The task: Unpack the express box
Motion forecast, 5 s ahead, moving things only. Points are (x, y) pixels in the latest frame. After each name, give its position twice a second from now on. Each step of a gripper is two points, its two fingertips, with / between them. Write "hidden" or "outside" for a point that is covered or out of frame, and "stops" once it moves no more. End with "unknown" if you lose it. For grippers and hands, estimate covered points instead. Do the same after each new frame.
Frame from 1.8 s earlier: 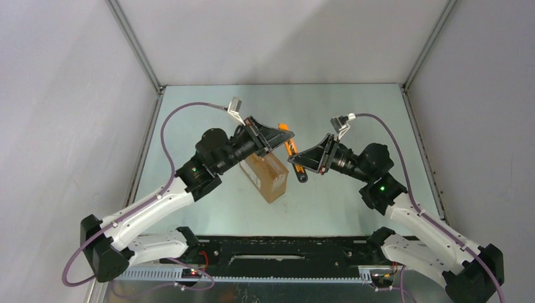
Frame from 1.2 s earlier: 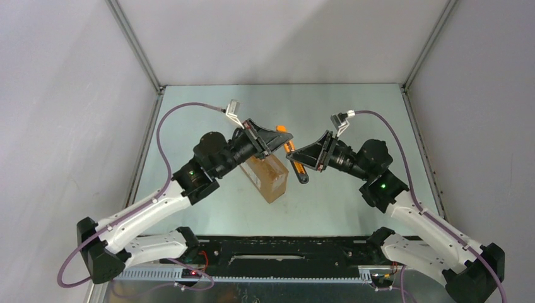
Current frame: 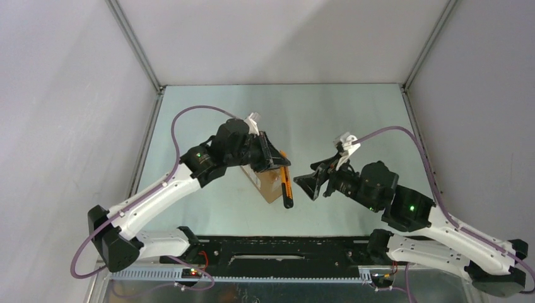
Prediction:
orange and black utility knife: (286, 179) (287, 180) (286, 178) (285, 174) (284, 169) (287, 166) (284, 168) (283, 170) (281, 168) (278, 163) (276, 158)
robot's left gripper: (287, 163)/(289, 162) (288, 164)/(290, 163) (288, 162)/(289, 161) (286, 158)/(288, 157) (285, 152)/(286, 151) (290, 150)/(291, 148) (285, 150)/(286, 149) (284, 152)/(285, 151) (282, 153)/(283, 151) (279, 147)/(281, 145) (279, 140)/(280, 139)
robot's right gripper: (295, 176)/(310, 164) (292, 180)/(310, 166) (292, 177)/(310, 164) (288, 178)/(306, 167) (287, 167)/(307, 159) (285, 151)/(305, 146) (299, 152)/(316, 147) (286, 174)/(302, 167) (284, 170)/(302, 165) (281, 162)/(301, 157) (280, 155)/(300, 150)

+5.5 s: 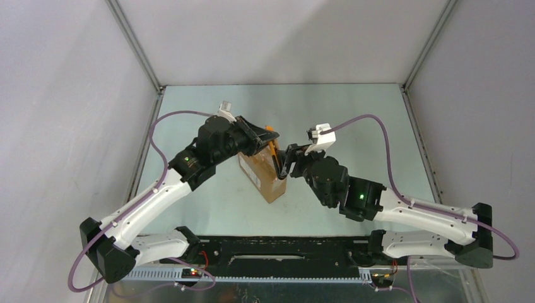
orange and black utility knife: (275, 153) (273, 149) (272, 148) (273, 151) (275, 155) (278, 158) (281, 157) (283, 157) (288, 158) (297, 161) (306, 188)
robot's left gripper: (277, 137)/(278, 135) (276, 133)/(277, 132) (275, 133)/(276, 132) (275, 135)/(276, 134) (274, 138)/(276, 136) (282, 140)/(282, 140) (283, 139)/(284, 139) (284, 140)/(285, 139) (286, 140)/(286, 140) (270, 149)/(283, 146) (251, 167)/(270, 156)
robot's right gripper: (277, 150)/(296, 146) (275, 146)/(292, 143) (273, 145)/(290, 143) (274, 146)/(291, 145) (274, 147)/(294, 144) (286, 157)/(298, 153) (288, 168)/(294, 163) (278, 166)/(280, 163) (275, 163)/(276, 162) (287, 166)/(287, 166) (300, 197)/(301, 197)

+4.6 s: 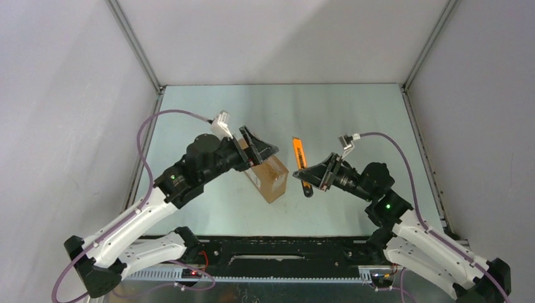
orange and black utility knife: (303, 167) (307, 196) (303, 197) (299, 202) stops
robot's left gripper: (260, 154)/(277, 147) (252, 170)/(271, 158) (252, 176)/(267, 165) (252, 178)/(269, 165) (245, 176)/(264, 161) (250, 165)/(271, 149) (253, 167)/(272, 154) (256, 168)/(271, 158) (259, 172)/(274, 161) stops
robot's right gripper: (294, 172)/(295, 172) (300, 200)/(301, 201) (296, 202)/(297, 203) (293, 207)/(294, 207) (291, 209)/(292, 210) (290, 211)/(291, 211) (290, 210)/(291, 211) (291, 206)/(292, 206) (290, 202)/(291, 202) (291, 206)/(291, 206) (290, 208)/(291, 208)

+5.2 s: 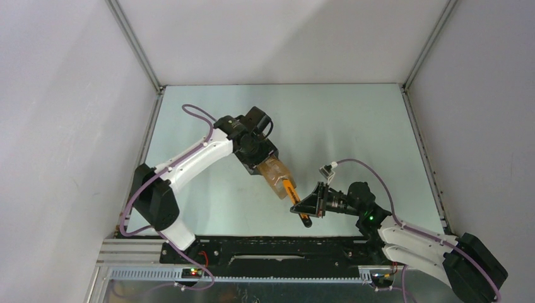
orange and black utility knife: (297, 203) (294, 203) (292, 204) (288, 209) (287, 209) (290, 203) (289, 203) (289, 203) (289, 203) (288, 203) (285, 204)
robot's left gripper: (263, 172)/(277, 160) (263, 172)/(276, 160) (262, 170)/(277, 160) (257, 168)/(273, 160) (258, 162)/(273, 152) (260, 166)/(274, 155) stops
robot's right gripper: (291, 208)/(291, 208) (288, 210)/(288, 210) (285, 211)/(285, 212) (280, 213)/(281, 213) (280, 220)/(280, 220) (283, 210)/(283, 211) (282, 210)/(283, 210) (283, 210)/(283, 210) (284, 209)/(284, 209) (282, 209)/(282, 210) (277, 211)/(277, 211)

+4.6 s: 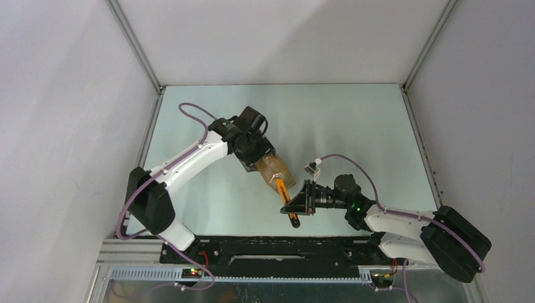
orange and black utility knife: (288, 203) (283, 204) (280, 207) (278, 210) (281, 207) (285, 205) stops
robot's left gripper: (261, 168)/(274, 157) (260, 168)/(274, 157) (255, 171)/(270, 162) (251, 174)/(265, 163) (250, 173)/(263, 162) (253, 167)/(265, 154) (255, 169)/(267, 157) stops
robot's right gripper: (281, 210)/(281, 210) (276, 212)/(276, 213) (272, 218)/(272, 218) (270, 220)/(270, 220) (267, 222)/(267, 223) (269, 232)/(270, 232) (281, 211)/(282, 211) stops

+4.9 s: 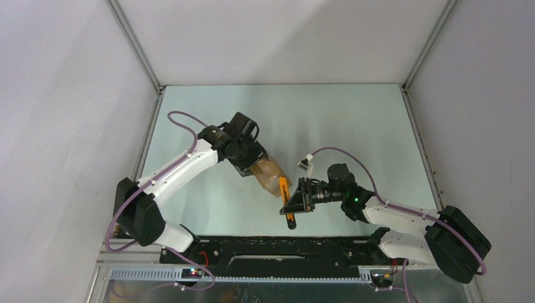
orange and black utility knife: (288, 203) (287, 206) (287, 206) (287, 205) (286, 207) (284, 208) (281, 214) (281, 217) (297, 207) (319, 181) (320, 182)
robot's left gripper: (255, 171)/(267, 160) (255, 173)/(267, 161) (256, 173)/(268, 162) (256, 173)/(268, 162) (256, 173)/(268, 162) (256, 173)/(268, 162) (256, 173)/(268, 162) (257, 173)/(267, 163) (254, 160)/(274, 144) (245, 161)/(264, 148) (245, 161)/(263, 150)
robot's right gripper: (280, 211)/(281, 211) (279, 214)/(280, 214) (279, 214)/(280, 214) (279, 214)/(280, 214) (278, 216)/(279, 216) (277, 215)/(278, 216) (273, 220)/(274, 220) (275, 226)/(275, 226) (289, 218)/(290, 218) (314, 188)/(316, 188) (311, 174)/(329, 173)

